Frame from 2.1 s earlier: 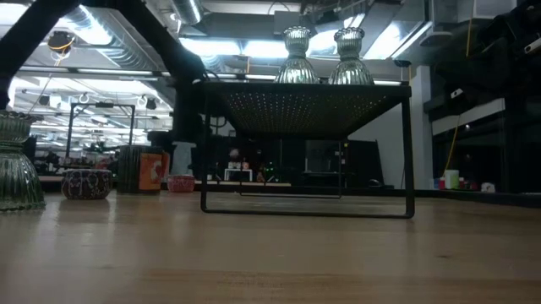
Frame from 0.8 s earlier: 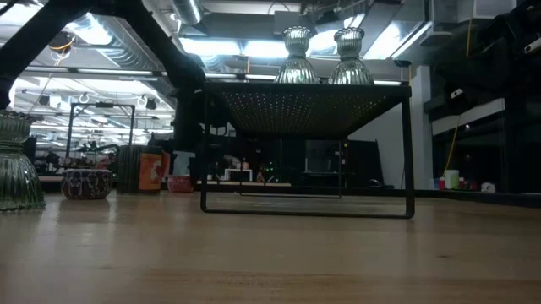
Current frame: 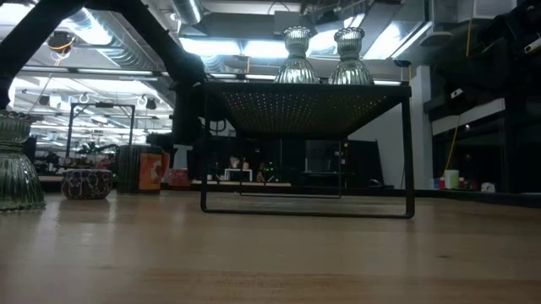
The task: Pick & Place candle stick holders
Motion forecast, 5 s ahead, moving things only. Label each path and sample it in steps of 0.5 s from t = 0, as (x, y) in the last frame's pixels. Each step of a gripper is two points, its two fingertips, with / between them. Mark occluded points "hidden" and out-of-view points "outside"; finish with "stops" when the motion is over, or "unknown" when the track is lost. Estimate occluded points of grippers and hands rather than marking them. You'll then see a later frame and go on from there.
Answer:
small red patterned candle holder: (177, 177) (194, 145) (212, 117) (230, 100) (248, 82) hidden hidden hidden hidden hidden hidden
robot's left gripper: (172, 178)/(191, 181) (188, 147)/(207, 147) (207, 121)/(223, 118) (220, 107)/(234, 100) (250, 94)/(253, 80) (263, 86)/(262, 71) (267, 103)/(267, 92) (269, 106)/(269, 96) stops

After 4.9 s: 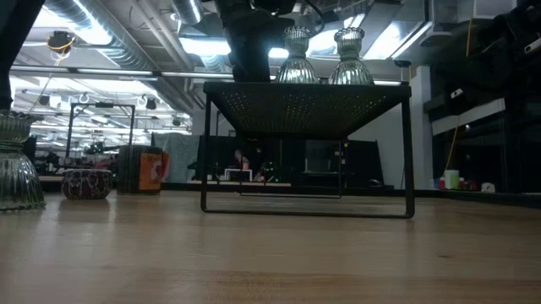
robot's left gripper: (268, 108)/(269, 96) (265, 100)/(266, 89) (242, 90)/(237, 77) (232, 107)/(227, 100) (240, 105)/(238, 103) (243, 103)/(243, 103) (255, 100)/(255, 100) (267, 95)/(267, 95) (268, 94)/(268, 94) (270, 95)/(270, 95) (279, 93)/(279, 93)

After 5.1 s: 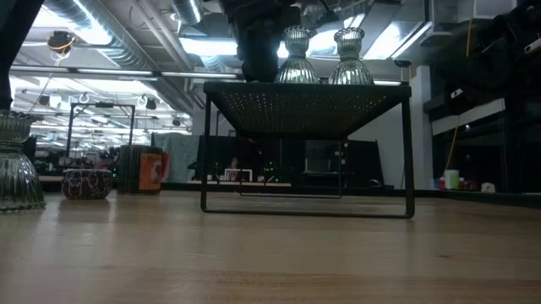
robot's left gripper: (282, 92)/(282, 92) (276, 92)/(276, 92) (251, 80)/(251, 80) (228, 88)/(228, 88) (188, 101)/(189, 100) (176, 106)/(183, 104) (142, 116)/(163, 116) stops

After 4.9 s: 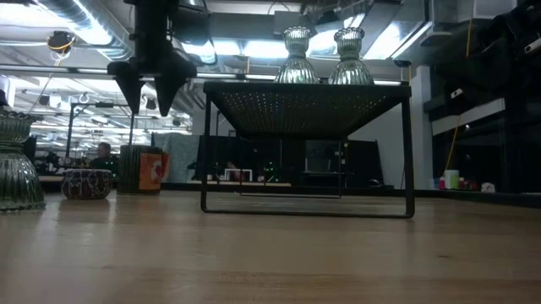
robot's left gripper: (138, 116)/(164, 118) (136, 122)/(163, 122) (131, 136)/(158, 136) (131, 134)/(156, 137) (132, 134)/(159, 137) (127, 143)/(154, 145) (132, 148)/(160, 148) (136, 147)/(164, 146) (135, 155)/(163, 156) stops

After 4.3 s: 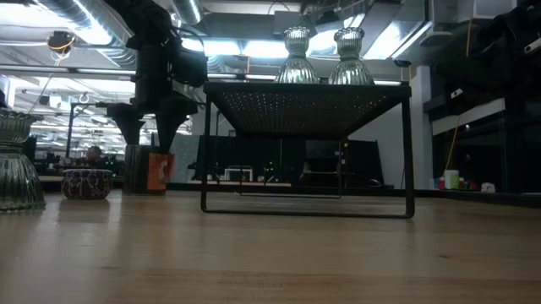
ribbed glass candle holder with orange label: (146, 170) (146, 167) (145, 165) (145, 162) (151, 158) (158, 153) (159, 152) (164, 137) (167, 131) (172, 127) (190, 116)
robot's left gripper: (138, 156)/(166, 156) (138, 156)/(166, 155) (141, 156)/(165, 155) (138, 150)/(162, 147) (151, 140)/(175, 134) (151, 140)/(175, 134) (151, 140)/(175, 134) (152, 127)/(175, 122) (159, 121)/(182, 114) (163, 117)/(185, 110) (184, 106)/(201, 100)

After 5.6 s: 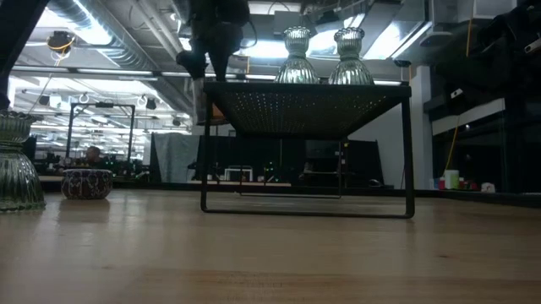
ribbed glass candle holder with orange label: (213, 102) (229, 90) (247, 87) (257, 87) (260, 90) (261, 96) (261, 98) hidden hidden hidden hidden
robot's left gripper: (205, 92)/(221, 84) (217, 81)/(233, 70) (241, 82)/(255, 69) (252, 84)/(266, 71) (256, 88)/(270, 75) (259, 94)/(273, 82) (262, 94)/(276, 81) (265, 89)/(281, 75) (250, 81)/(265, 68) (243, 82)/(251, 75) (245, 80)/(248, 78)

